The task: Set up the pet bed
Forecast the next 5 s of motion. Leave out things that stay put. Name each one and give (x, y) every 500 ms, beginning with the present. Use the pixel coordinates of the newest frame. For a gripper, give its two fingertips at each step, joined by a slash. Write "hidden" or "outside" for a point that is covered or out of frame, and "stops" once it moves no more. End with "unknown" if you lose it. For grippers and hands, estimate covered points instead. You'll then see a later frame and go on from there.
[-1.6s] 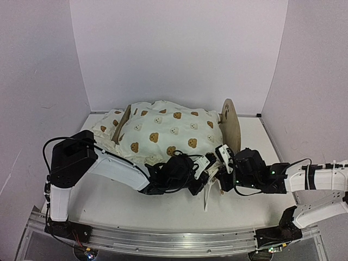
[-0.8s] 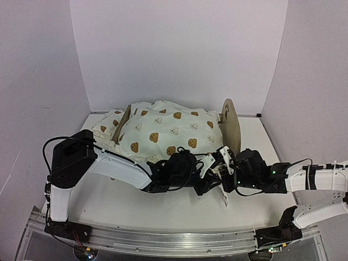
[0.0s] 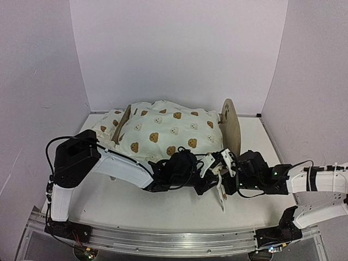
wooden pet bed frame: (177, 141) (177, 141) (177, 141) (178, 141) (180, 141) (183, 141) (185, 141) stops
large bear-print cushion with ties: (168, 138) (168, 138) (168, 138) (169, 137) (171, 137) (174, 138) (177, 140) stops
robot's left gripper: (217, 178)/(220, 181) (217, 177)/(217, 177) (218, 176)/(218, 177) (218, 179)/(218, 180) (232, 161)/(232, 162) (238, 151)/(238, 152) (240, 146)/(240, 146) (243, 147)/(243, 147) (229, 129)/(238, 139) (214, 125)/(229, 146) (204, 152)/(215, 170)
robot's right gripper: (218, 180)/(218, 180) (216, 186)/(226, 182) (214, 200)/(225, 196) (223, 192)/(223, 191) (224, 190)/(224, 190) (220, 198)/(220, 199) (227, 196)/(227, 196) (224, 195)/(225, 195) (229, 184)/(242, 184) (246, 158)/(257, 157) (236, 163)/(245, 163)

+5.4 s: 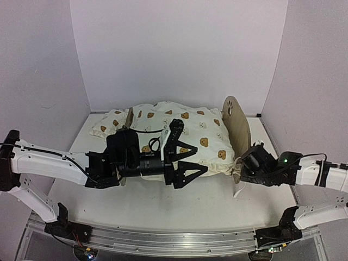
wooden pet bed frame: (186, 142) (186, 142) (186, 142) (186, 142) (186, 142) (186, 142) (188, 142) (197, 142) (201, 143) stops
large bear-print cushion with ties: (178, 141) (178, 141) (178, 141) (178, 141) (178, 141) (178, 141) (180, 141) (189, 141) (193, 142) stops
robot's left gripper: (197, 150)/(207, 168) (190, 147)/(203, 164) (174, 140)/(189, 155) (154, 141)/(169, 155) (118, 137)/(139, 141) (100, 137)/(121, 136) (90, 139)/(110, 134) (106, 145)/(122, 142) (122, 149)/(134, 149) (132, 151)/(138, 151) (134, 148)/(135, 148)
robot's right gripper: (247, 171)/(247, 172) (245, 189)/(254, 192) (223, 168)/(238, 165) (234, 189)/(249, 190) (228, 170)/(243, 168) (229, 193)/(238, 194) (239, 142)/(258, 141) (251, 134)/(258, 133) (256, 119)/(272, 116) (173, 165)/(181, 147) (145, 178)/(148, 165)

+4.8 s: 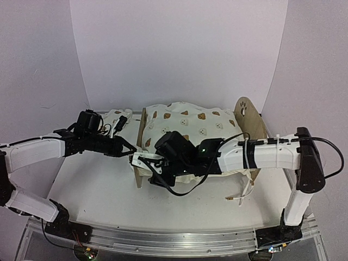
robot's left gripper: (135, 151)/(136, 150) (133, 146)/(134, 146) (129, 143)/(134, 143) (129, 157)/(137, 156) (132, 158)/(141, 161) (134, 157)/(143, 160) (132, 164)/(143, 167) (139, 169)/(143, 171) (139, 170)/(139, 170) (131, 157)/(137, 160) (122, 167)/(131, 171)
robot's right gripper: (150, 180)/(153, 163) (145, 167)/(145, 166) (165, 159)/(166, 159) (187, 157)/(187, 157) stops

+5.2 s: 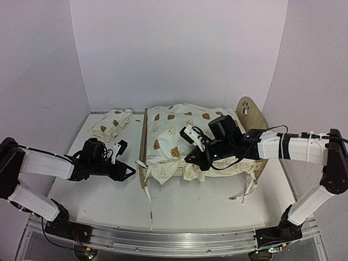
robot's left gripper: (127, 167)/(135, 171) (138, 163)/(139, 164) (137, 147)/(137, 147) (144, 136)/(144, 136) (146, 139)/(146, 139) (144, 142)/(144, 142) (144, 138)/(144, 138) (143, 149)/(143, 149) (149, 151)/(152, 152) (137, 152)/(149, 152) (121, 161)/(135, 161)
robot's right gripper: (186, 160)/(187, 159) (187, 160)/(187, 160) (187, 160)/(187, 160) (187, 158)/(188, 158) (187, 158)/(188, 158) (187, 158)/(188, 158) (188, 148)/(189, 148) (186, 145)/(187, 145) (186, 145)/(187, 144) (186, 140)/(186, 140) (184, 127)/(184, 127)

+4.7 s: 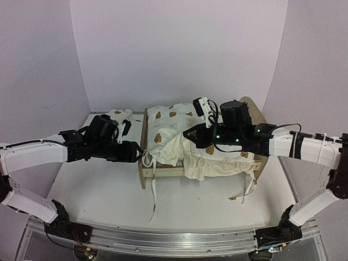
robot's left gripper: (130, 155)/(144, 155) (119, 165)/(132, 165) (137, 171)/(145, 170) (138, 166)/(143, 166) (138, 165)/(142, 165) (138, 165)/(142, 165) (132, 163)/(139, 163) (116, 157)/(127, 156) (126, 186)/(134, 184) (145, 203)/(155, 203) (141, 199)/(152, 199)
robot's right gripper: (185, 133)/(185, 133) (184, 124)/(185, 124) (171, 137)/(172, 137) (165, 147)/(177, 140) (162, 203)/(170, 196) (159, 188)/(164, 184) (157, 183)/(162, 179) (163, 184)/(163, 184) (168, 205)/(168, 205) (164, 196)/(175, 188) (161, 186)/(168, 179)

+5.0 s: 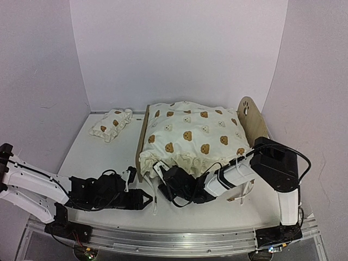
robot's left gripper: (141, 199)/(152, 199) (134, 190)/(144, 188) (146, 194)/(152, 191) (154, 196)/(158, 193) (149, 191)/(150, 191) (143, 195)/(143, 195) (144, 197)/(144, 197) (146, 197)/(153, 195) (135, 184)/(138, 181) (134, 184)/(139, 182) (138, 179)/(141, 177)
robot's right gripper: (161, 186)/(169, 179) (167, 200)/(167, 200) (160, 205)/(160, 205) (156, 207)/(156, 207) (158, 208)/(166, 204) (151, 198)/(161, 194) (157, 192)/(157, 192) (156, 191)/(156, 191) (155, 191)/(156, 190) (144, 195)/(144, 195) (148, 203)/(148, 202)

